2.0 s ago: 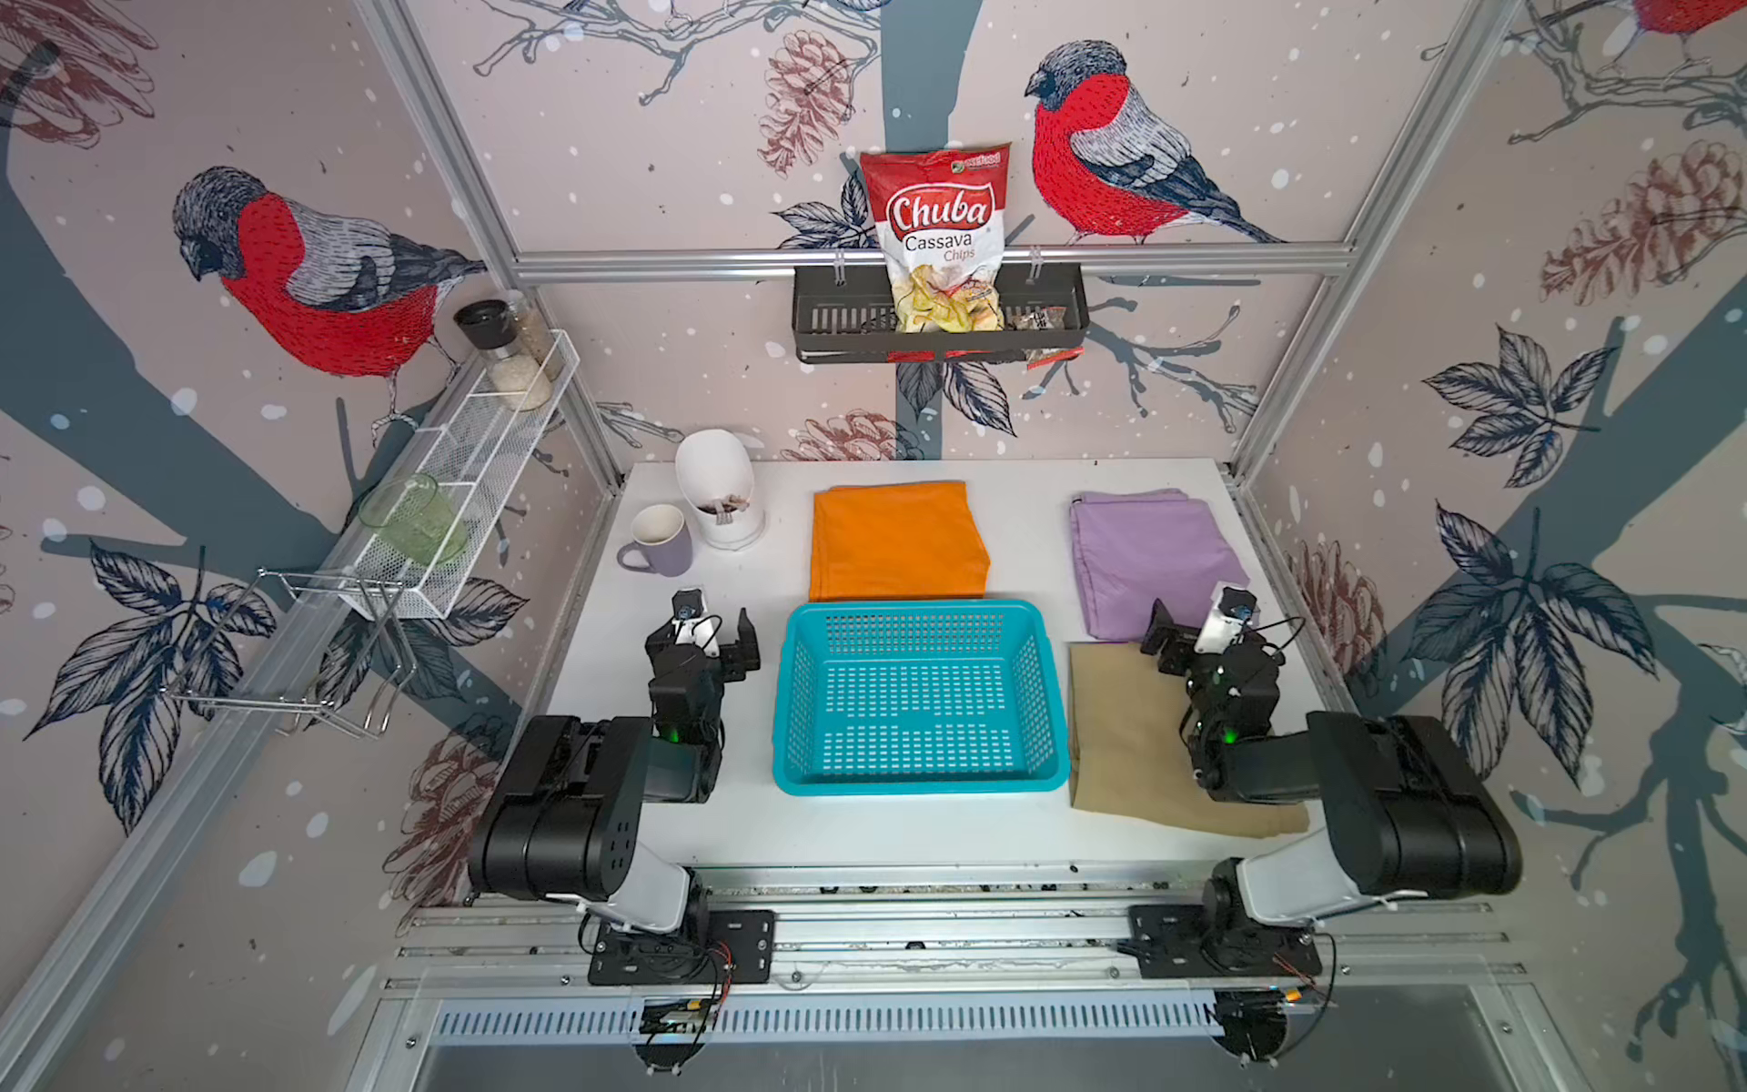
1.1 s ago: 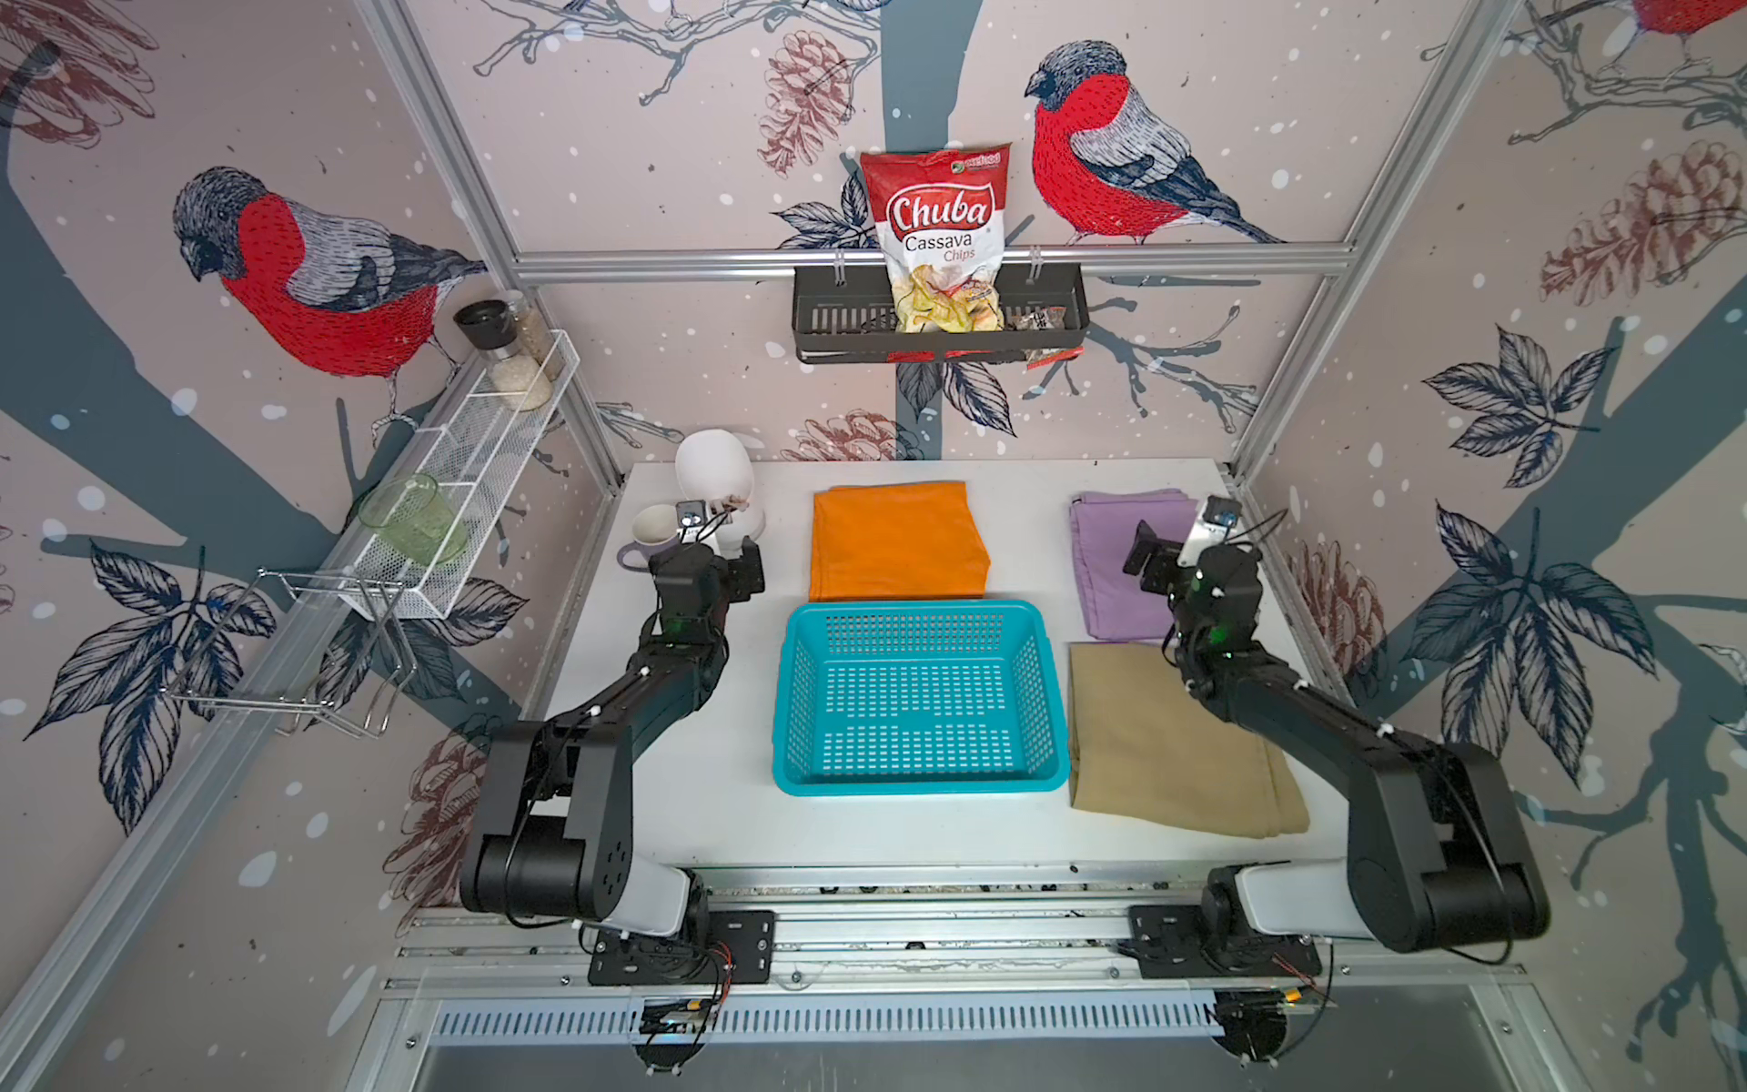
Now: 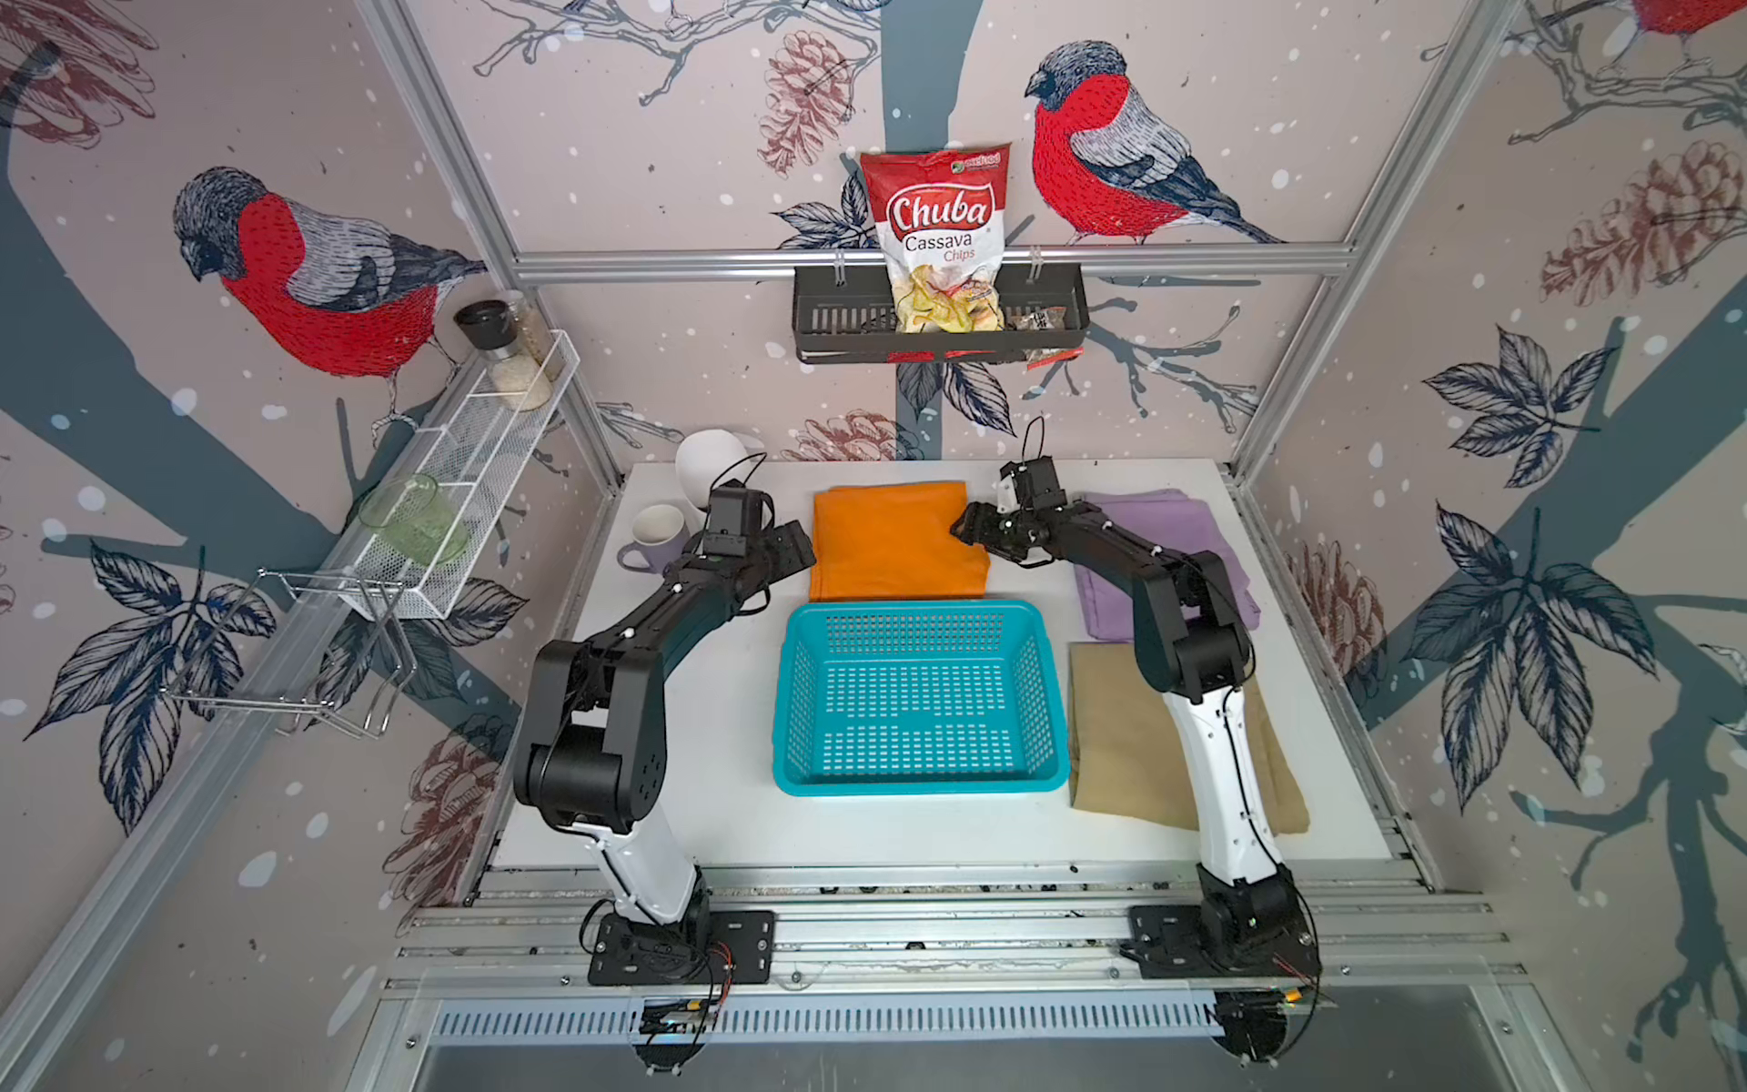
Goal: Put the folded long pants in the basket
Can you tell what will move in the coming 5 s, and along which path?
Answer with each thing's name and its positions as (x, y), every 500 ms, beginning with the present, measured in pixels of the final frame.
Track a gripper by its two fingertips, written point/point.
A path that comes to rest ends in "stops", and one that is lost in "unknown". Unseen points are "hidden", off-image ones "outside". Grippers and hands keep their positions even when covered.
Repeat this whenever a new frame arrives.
orange folded pants: (898, 541) (895, 541) (901, 543) (903, 539) (922, 502) (930, 514) (924, 575) (916, 666) (912, 692) stops
robot's left gripper: (764, 562)/(808, 542) (777, 551)/(820, 532) (820, 560)/(855, 544) (852, 550)/(854, 549) (875, 485)/(882, 481) (893, 469)/(899, 463) (877, 554)/(886, 550) (858, 663)/(867, 660) (847, 693)/(857, 690) (844, 707)/(855, 705) (832, 656)/(881, 647)
robot's right gripper: (949, 531)/(980, 544) (949, 541)/(953, 543) (957, 546)/(963, 549) (948, 541)/(953, 545) (971, 498)/(976, 503) (996, 461)/(1000, 466) (973, 541)/(980, 543) (964, 651)/(973, 652) (979, 689)/(987, 691) (970, 688)/(979, 691) (945, 644)/(987, 652)

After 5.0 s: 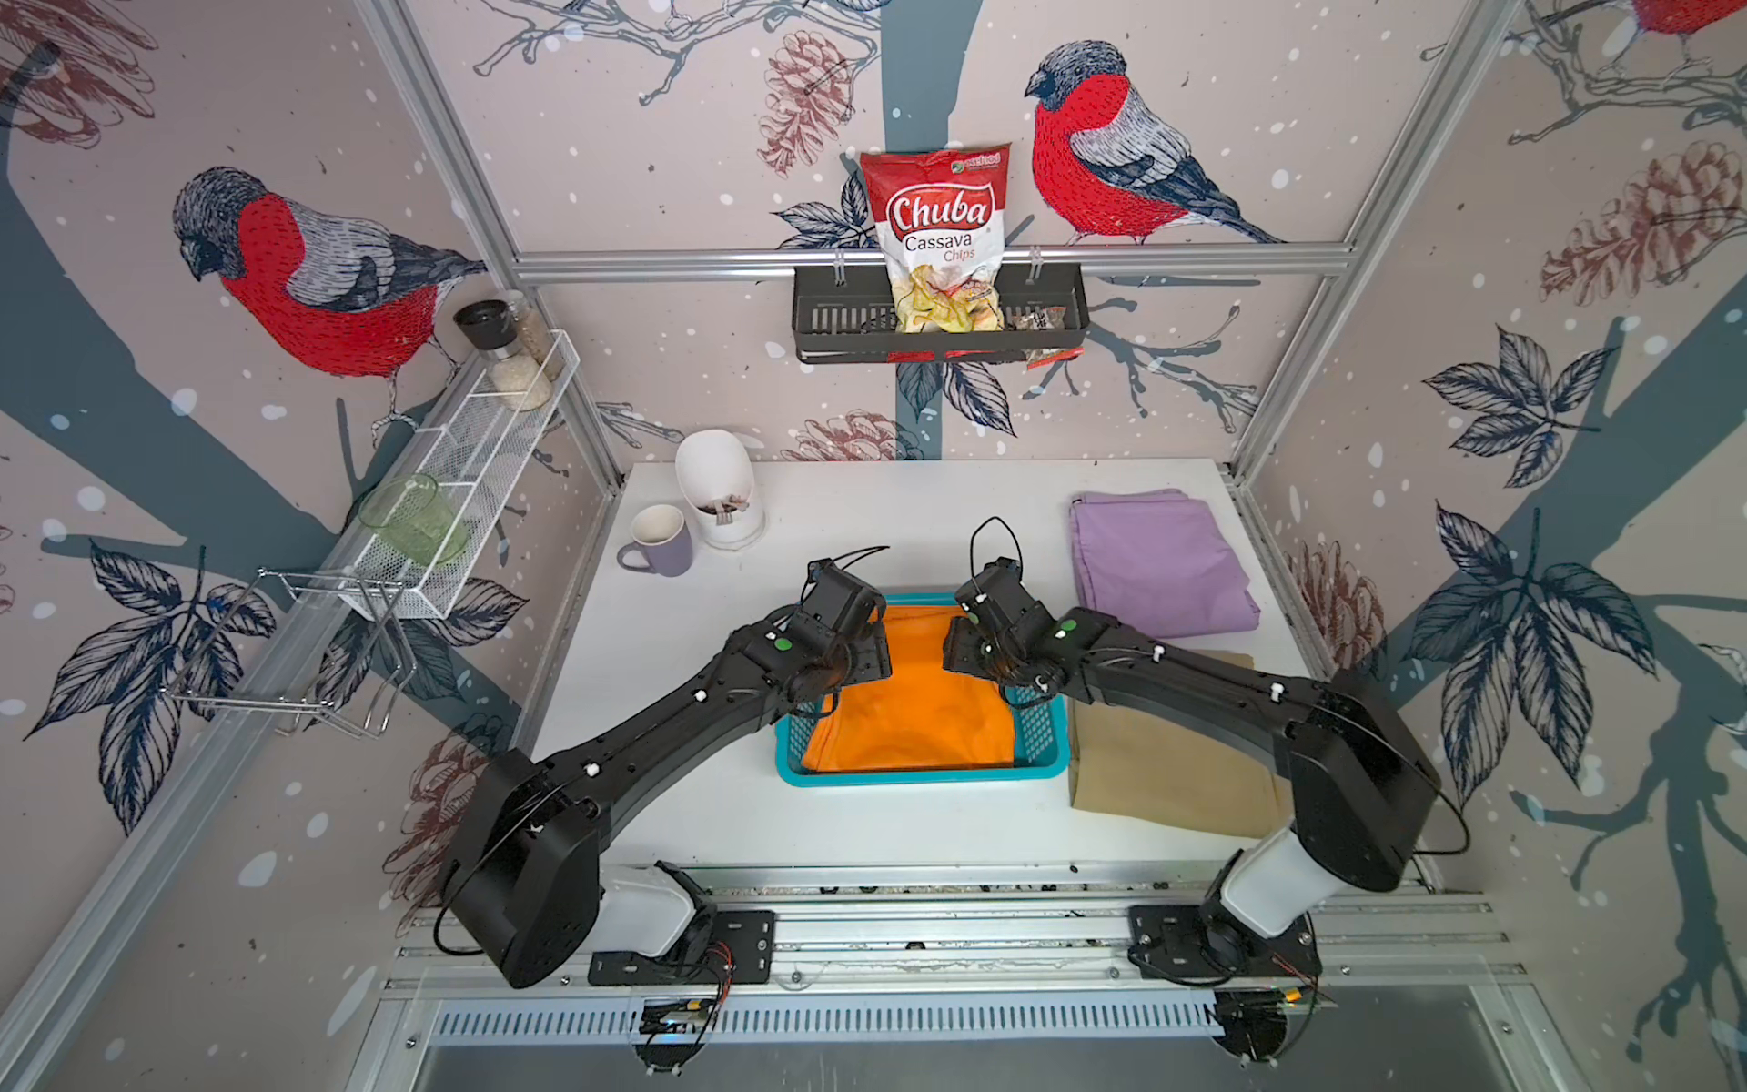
purple folded pants: (1157, 562) (1157, 562) (1157, 562) (1157, 562) (1125, 547) (1092, 531) (1060, 523) (1026, 528) (999, 532) stops
robot's left gripper: (832, 656)/(881, 647) (880, 647)/(883, 646) (849, 694)/(852, 694) (917, 549)/(940, 548) (952, 514)/(990, 505) (941, 535)/(975, 523) (915, 540)/(948, 525) (925, 545)/(954, 529) (948, 541)/(950, 540) stops
robot's right gripper: (945, 644)/(987, 652) (952, 642)/(955, 643) (965, 649)/(968, 649) (1033, 549)/(1054, 556) (1135, 566)/(1157, 576) (1075, 552)/(1096, 558) (1013, 546)/(1028, 549) (970, 553)/(985, 554) (968, 552)/(985, 553) (1058, 532)/(1097, 553) (1034, 532)/(1063, 551)

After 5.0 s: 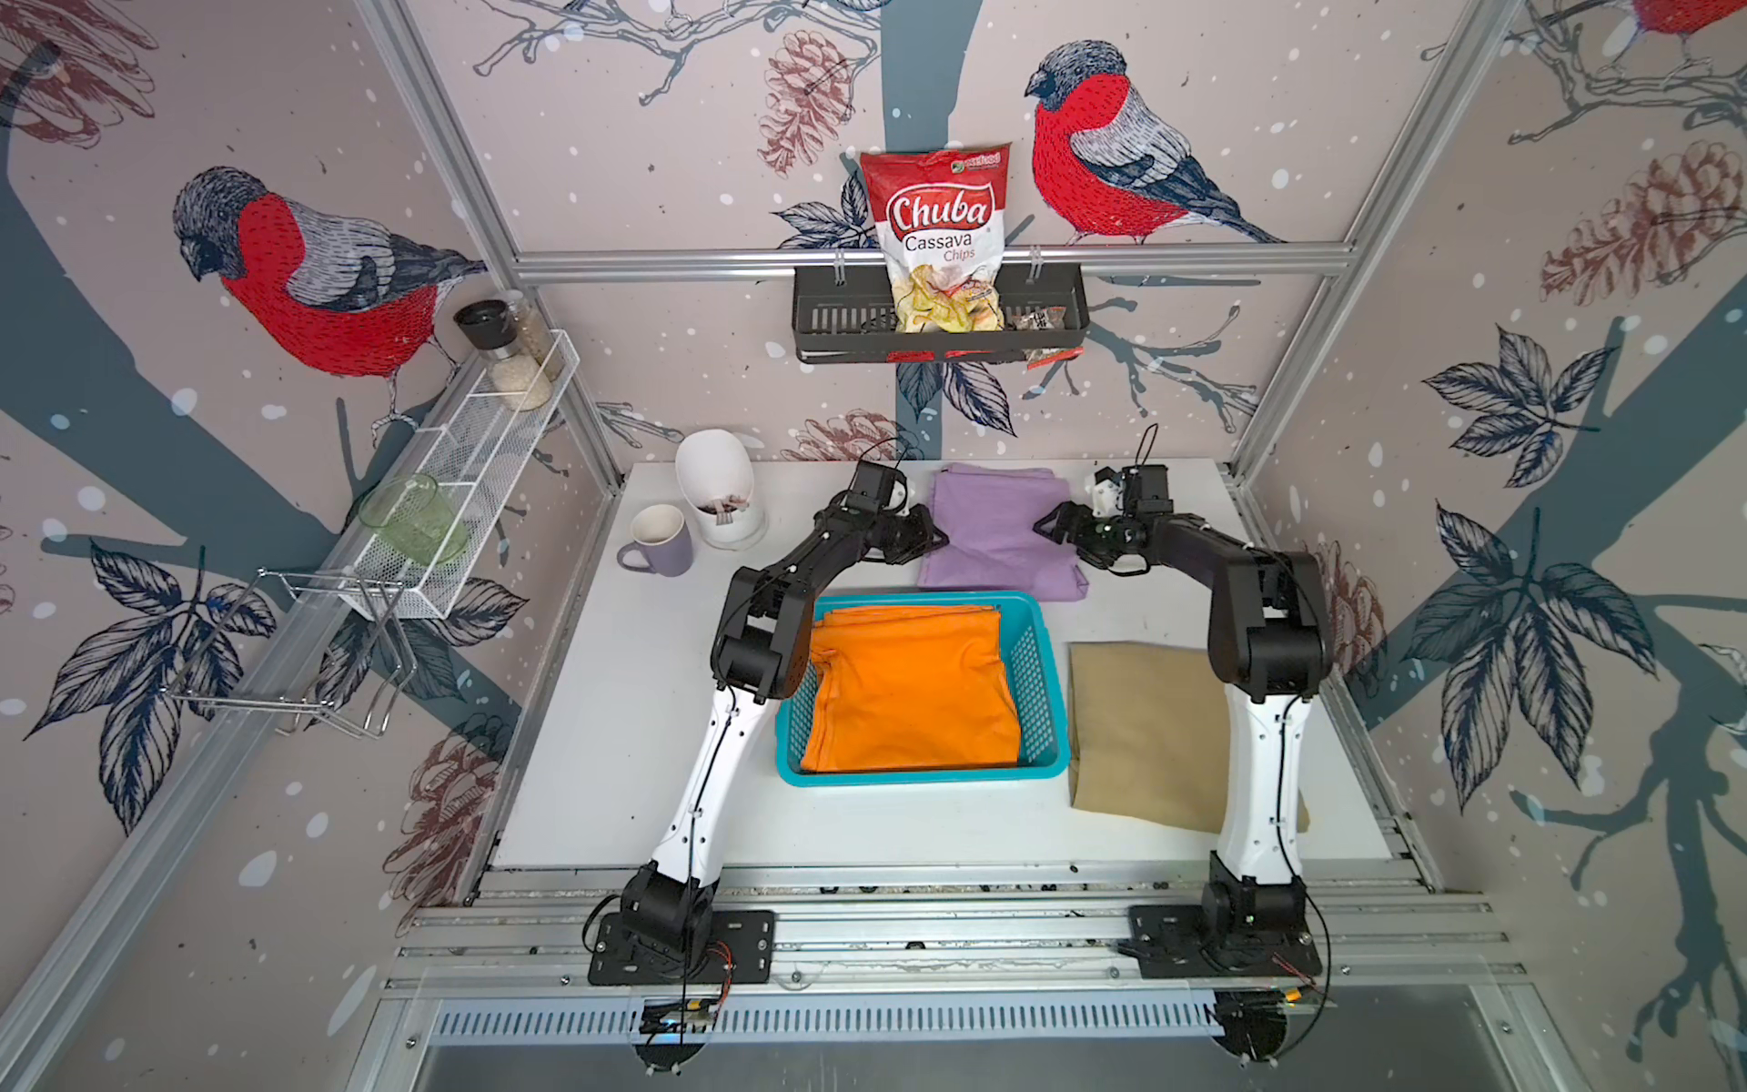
purple folded pants: (999, 532) (994, 528) (1002, 483) (972, 527) (923, 625) (921, 642) (919, 658) (918, 672) stops
robot's left gripper: (941, 544)/(945, 542) (942, 537)/(946, 534) (950, 468)/(953, 465) (915, 512)/(919, 509) (871, 609)/(876, 607) (841, 694)/(847, 692) (807, 674)/(846, 659) (864, 636)/(866, 635) (851, 674)/(853, 673) (870, 571)/(877, 568) (905, 527)/(934, 518)
robot's right gripper: (1034, 532)/(1063, 551) (1036, 542)/(1039, 545) (1043, 479)/(1046, 482) (1006, 508)/(1011, 511) (964, 608)/(969, 609) (967, 681)/(972, 683) (965, 653)/(997, 662) (971, 645)/(972, 645) (967, 663)/(969, 663) (1014, 595)/(1041, 605) (1121, 683)/(1170, 707)

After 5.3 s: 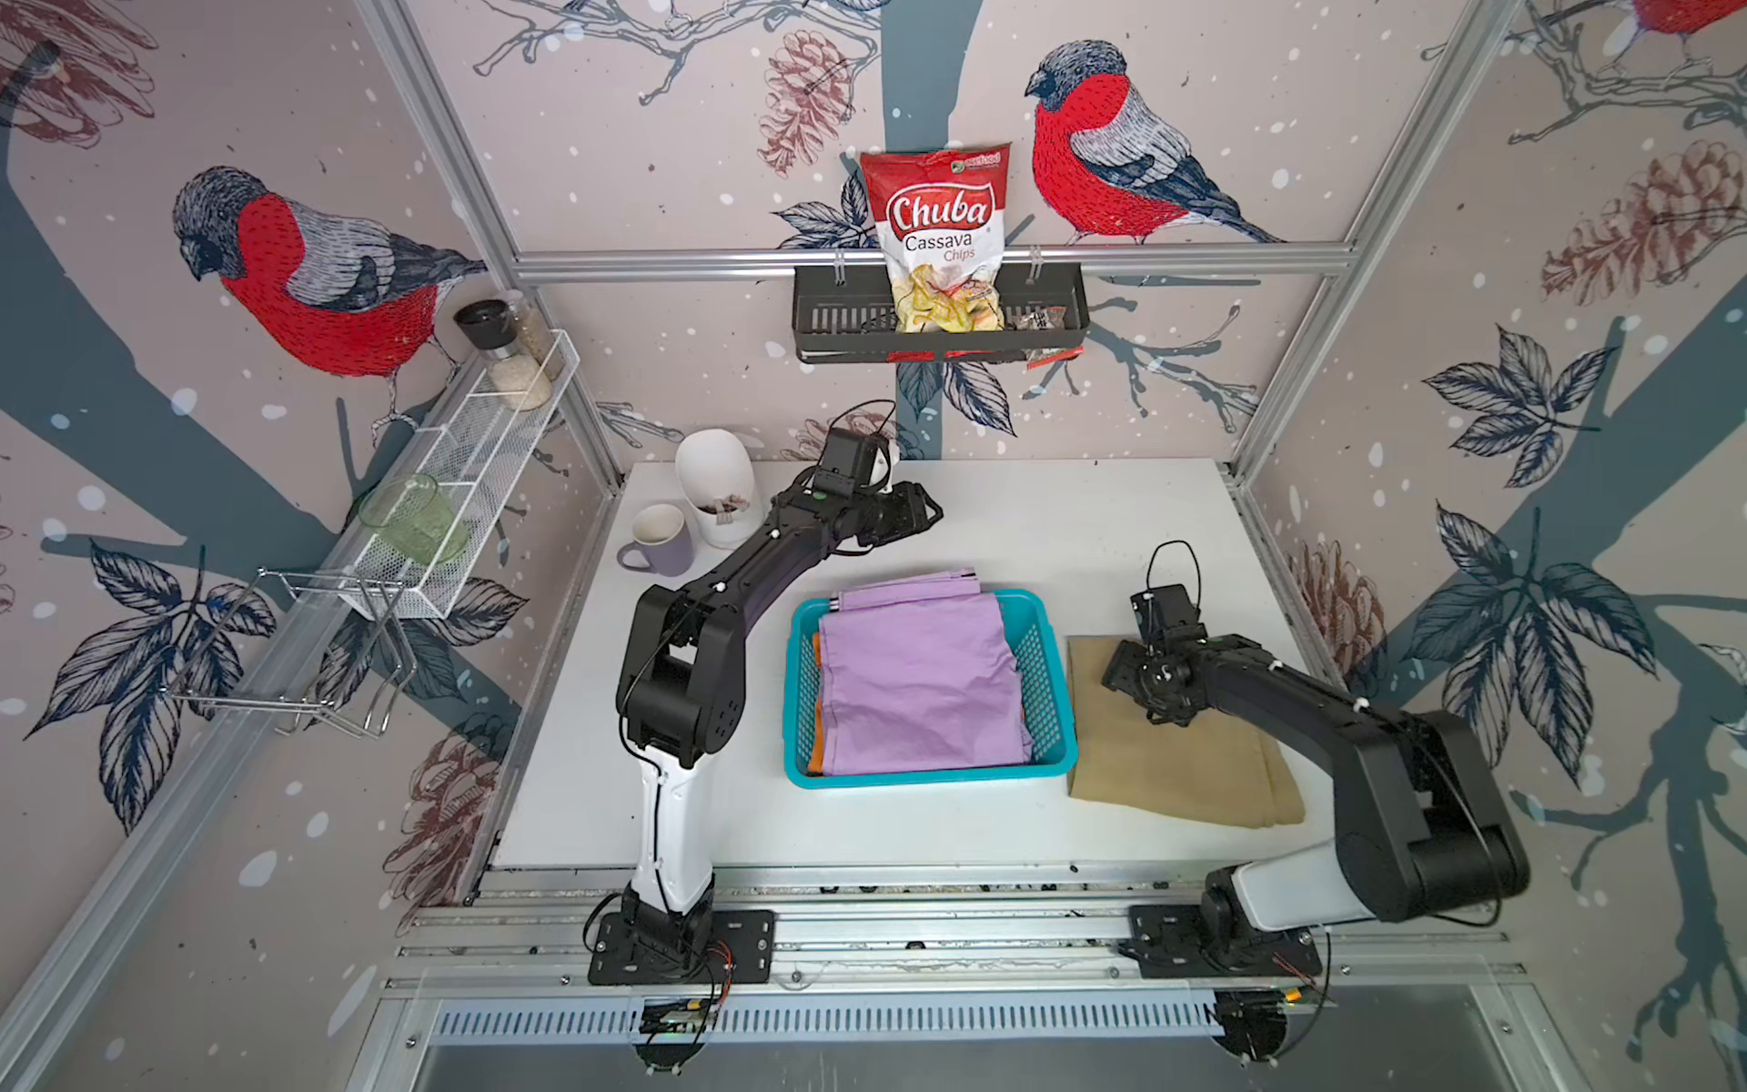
khaki folded pants: (1176, 729) (1110, 604) (1074, 569) (1046, 557) (1036, 551) (1025, 548) (1005, 548) (993, 547) (984, 525) (978, 478) (966, 459)
robot's left gripper: (914, 523)/(941, 512) (925, 531)/(949, 519) (925, 539)/(949, 525) (927, 546)/(950, 529) (929, 551)/(951, 533) (933, 551)/(955, 533) (917, 547)/(940, 529) (940, 544)/(961, 526) (951, 519)/(956, 514) (937, 462)/(941, 456) (924, 422)/(929, 416)
robot's right gripper: (1112, 678)/(1158, 702) (1052, 566)/(1089, 584) (1009, 525)/(1042, 539) (1035, 516)/(1076, 538) (1104, 539)/(1143, 565) (1052, 539)/(1082, 556) (1061, 555)/(1066, 559) (1036, 553)/(1040, 557) (1030, 535)/(1035, 540) (1028, 461)/(1032, 465) (1021, 430)/(1025, 435)

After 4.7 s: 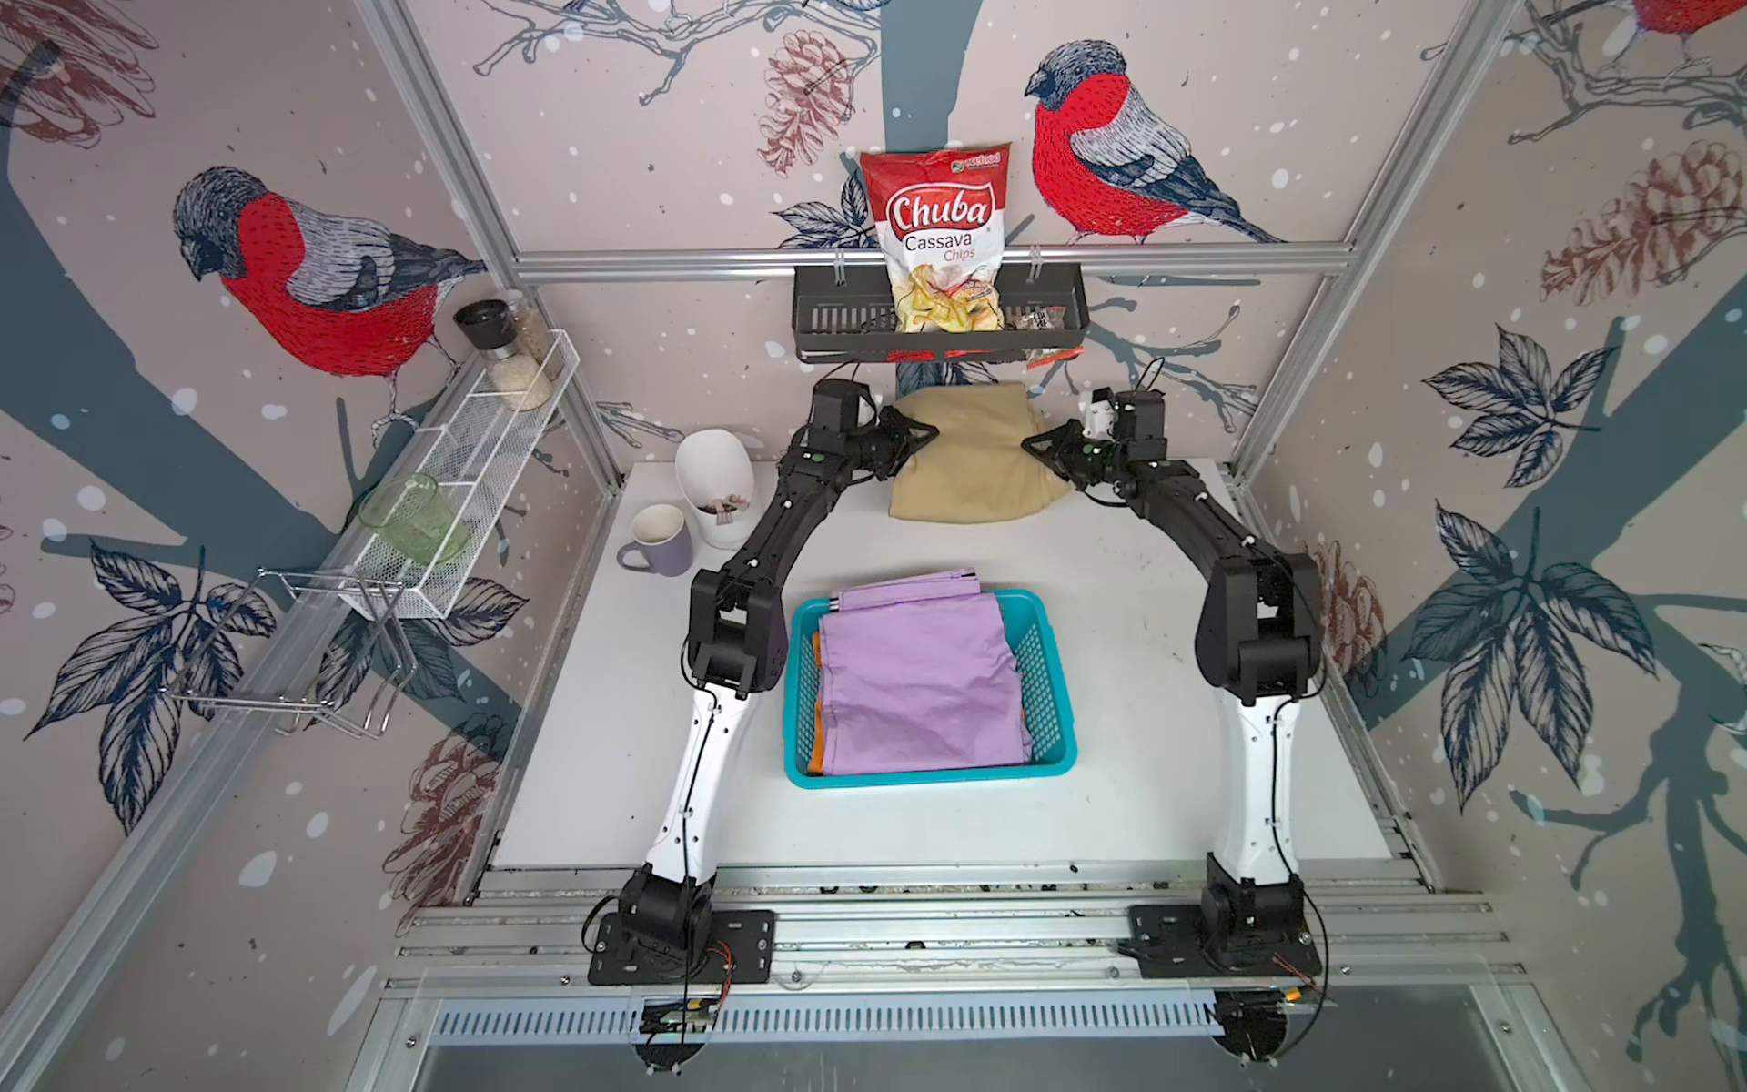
khaki folded pants: (974, 453) (958, 464) (934, 535) (919, 613) (918, 661) stops
robot's left gripper: (930, 435)/(934, 429) (915, 440)/(920, 433) (887, 515)/(893, 510) (873, 593)/(880, 588) (861, 649)/(869, 644) (828, 626)/(862, 607) (857, 601)/(860, 600) (789, 583)/(803, 575) (868, 599)/(877, 595) (865, 588)/(874, 584) (745, 566)/(805, 559)
robot's right gripper: (1026, 442)/(1030, 446) (1010, 452)/(1014, 457) (987, 503)/(992, 506) (977, 589)/(984, 591) (978, 657)/(984, 659) (1000, 609)/(1039, 630) (956, 604)/(958, 605) (952, 619)/(954, 620) (947, 583)/(948, 583) (964, 561)/(965, 561) (1107, 538)/(1161, 549)

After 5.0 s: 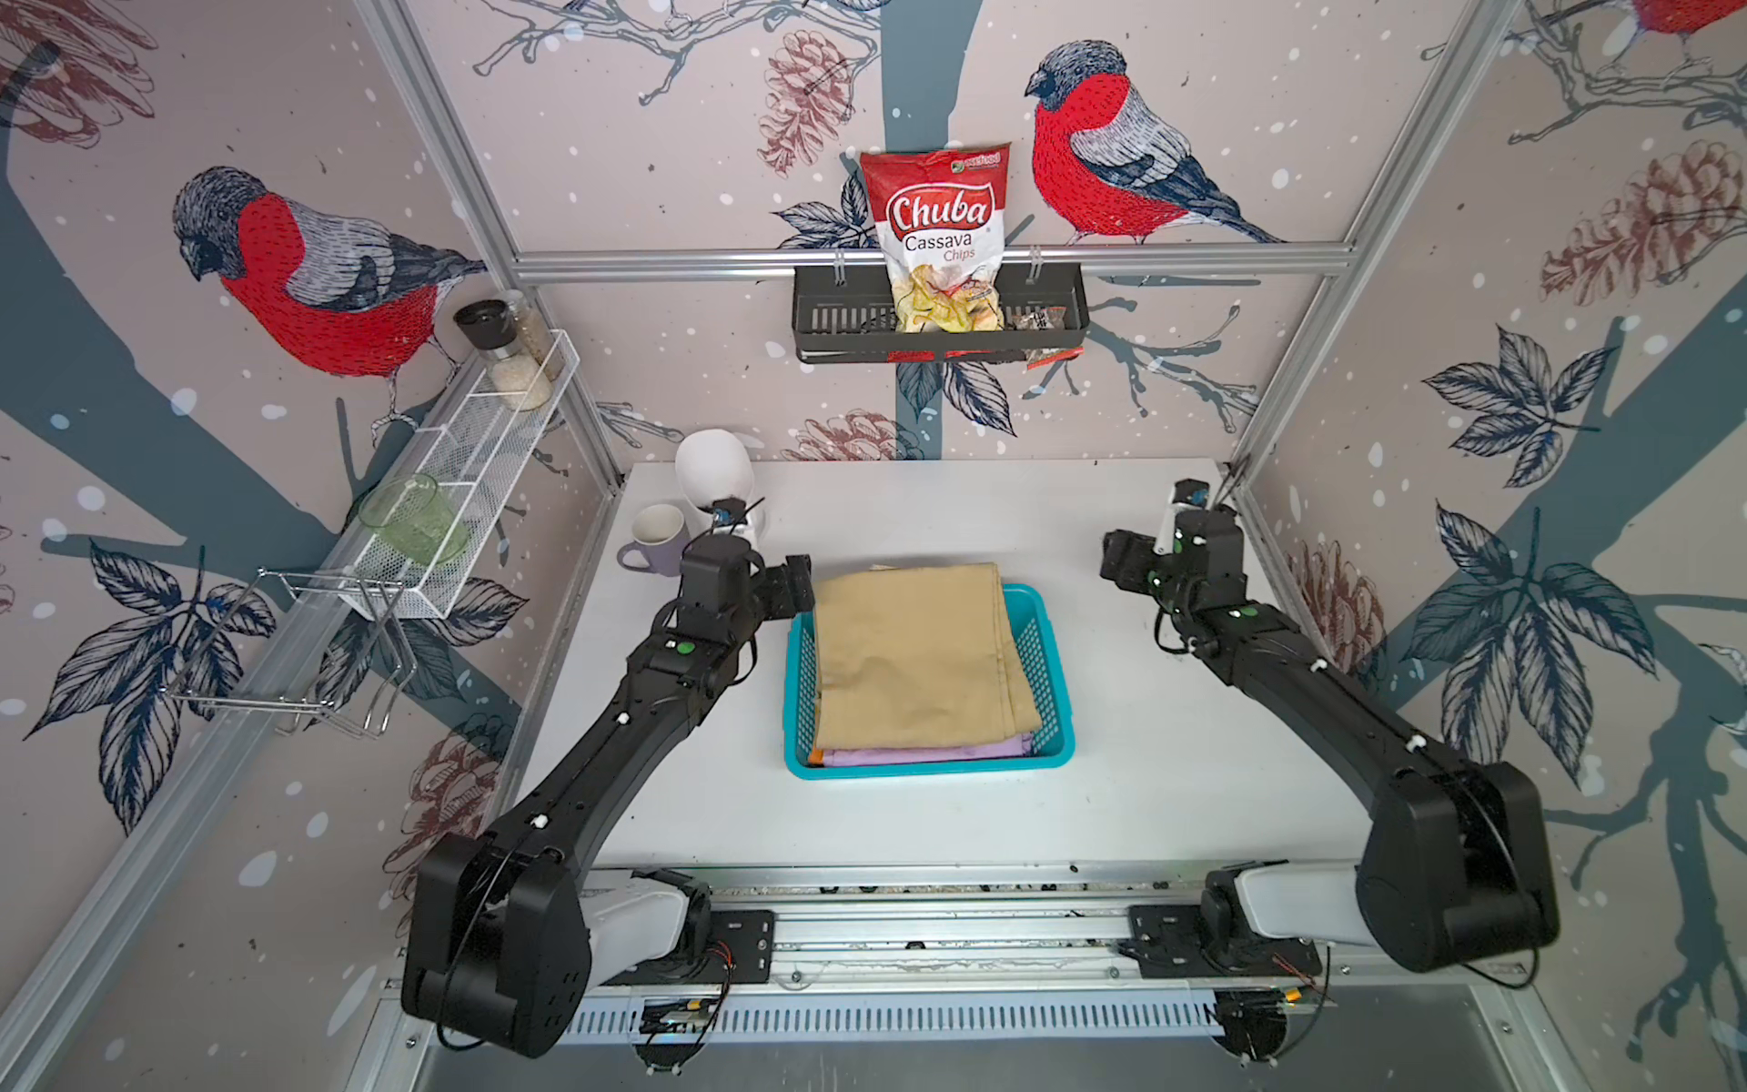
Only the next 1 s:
robot's left gripper: (745, 567)/(805, 559) (680, 632)/(744, 621) (714, 601)/(777, 607)
robot's right gripper: (1108, 538)/(1162, 549) (1159, 608)/(1215, 622) (1152, 609)/(1218, 618)

